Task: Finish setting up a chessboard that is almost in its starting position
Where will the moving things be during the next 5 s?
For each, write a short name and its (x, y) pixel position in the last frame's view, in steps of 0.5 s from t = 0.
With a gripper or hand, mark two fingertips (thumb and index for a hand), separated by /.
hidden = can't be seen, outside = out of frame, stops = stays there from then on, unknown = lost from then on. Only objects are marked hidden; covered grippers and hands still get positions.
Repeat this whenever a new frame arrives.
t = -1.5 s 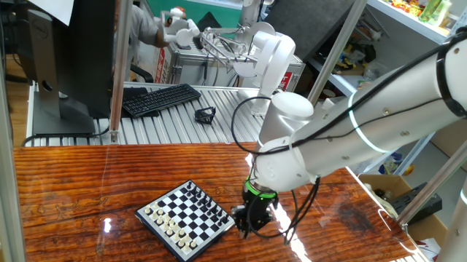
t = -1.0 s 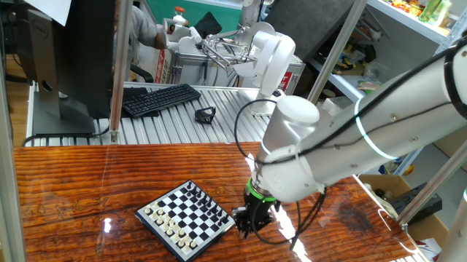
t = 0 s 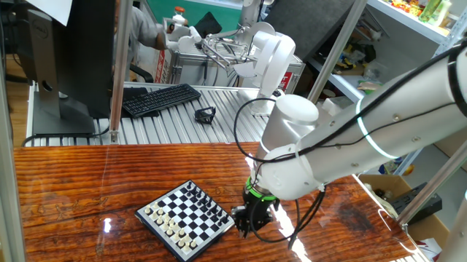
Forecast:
black chess pawn: (243, 234) (246, 231) (250, 228) (252, 230) (252, 235) (249, 236) (247, 230) stops
operator's hand: (173, 28)/(183, 25) (174, 22)/(185, 19) (174, 16)/(186, 13) (174, 14)/(188, 10) (174, 15)/(188, 12) (174, 16)/(188, 12) (174, 16)/(187, 12) (173, 16)/(186, 12) (176, 19)/(189, 15) (179, 22)/(193, 18) (184, 28)/(198, 25)
gripper: (241, 236)/(243, 236) (242, 232)/(244, 232) (247, 228)/(249, 228) (249, 232)/(251, 232) (251, 238)/(252, 238) (246, 236)/(248, 236) (244, 231)/(246, 231) stops

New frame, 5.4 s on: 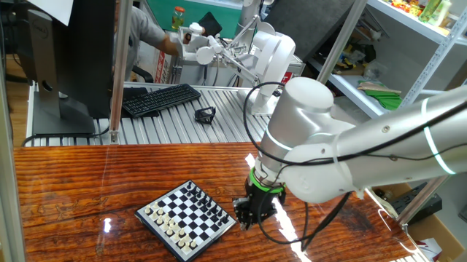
black chess pawn: (244, 228) (244, 228) (244, 228) (244, 228) (244, 228) (240, 225) (233, 220) (226, 215) (222, 208) (218, 203) (216, 199)
operator's hand: (188, 36)/(201, 32) (188, 36)/(201, 32) (188, 37)/(200, 33) (188, 38)/(200, 34) (188, 38)/(200, 34) (186, 37)/(199, 33) (183, 35)/(196, 32) (180, 33)/(193, 29) (177, 30)/(191, 25) (174, 26)/(188, 22) (173, 24)/(186, 20)
gripper: (243, 228)/(244, 229) (242, 229)/(244, 229) (243, 228)/(244, 229) (242, 228)/(244, 229) (242, 228)/(244, 229) (242, 229)/(243, 229) (233, 225)/(235, 226) (224, 216)/(226, 217) (220, 210)/(222, 210) (216, 203)/(218, 204) (214, 199)/(216, 199)

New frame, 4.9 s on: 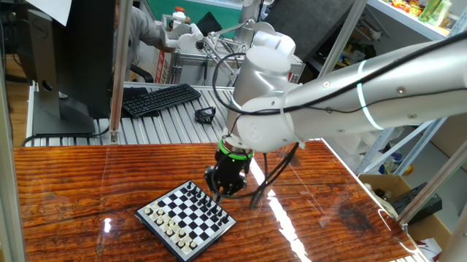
black chess pawn: (217, 200) (215, 196) (215, 194) (214, 193) (214, 193) (214, 193) (214, 193) (214, 192) (214, 192) (213, 192) (210, 190)
operator's hand: (173, 24)/(186, 20) (172, 22)/(185, 18) (172, 21)/(185, 17) (171, 20)/(185, 16) (171, 20)/(185, 16) (171, 20)/(185, 16) (172, 24)/(185, 20) (180, 35)/(193, 30) (185, 43)/(199, 38) stops

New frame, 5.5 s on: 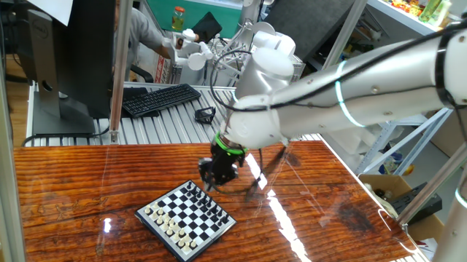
black chess pawn: (207, 188) (199, 181) (194, 174) (190, 171) (190, 172) stops
operator's hand: (182, 41)/(196, 37) (178, 39)/(192, 34) (175, 35)/(189, 31) (173, 34)/(187, 29) (173, 35)/(186, 31) (172, 37)/(186, 33) (172, 39)/(186, 34) (172, 39)/(186, 34) (172, 37)/(186, 32) stops
gripper: (205, 189)/(206, 190) (195, 180)/(197, 180) (190, 172)/(191, 173) (188, 171)/(190, 171) (188, 173)/(189, 174) stops

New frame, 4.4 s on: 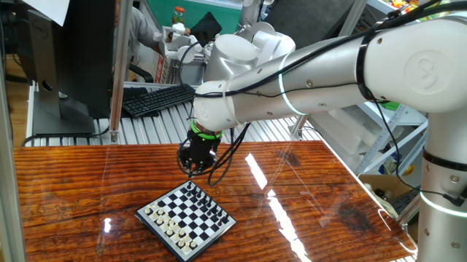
operator's hand: (172, 36)/(186, 31) (171, 34)/(185, 30) (171, 33)/(185, 29) (174, 32)/(188, 27) (182, 29)/(196, 25) (188, 28)/(201, 25) (190, 28)/(204, 25) (190, 28)/(204, 25) (189, 30)/(203, 27) stops
gripper: (188, 176)/(190, 177) (188, 176)/(189, 176) (188, 176)/(190, 176) (188, 176)/(190, 176) (188, 176)/(189, 176) (187, 176)/(189, 176) (187, 177)/(189, 177) (187, 177)/(189, 177) (182, 180)/(184, 180) (180, 179)/(182, 179) (178, 179)/(180, 179)

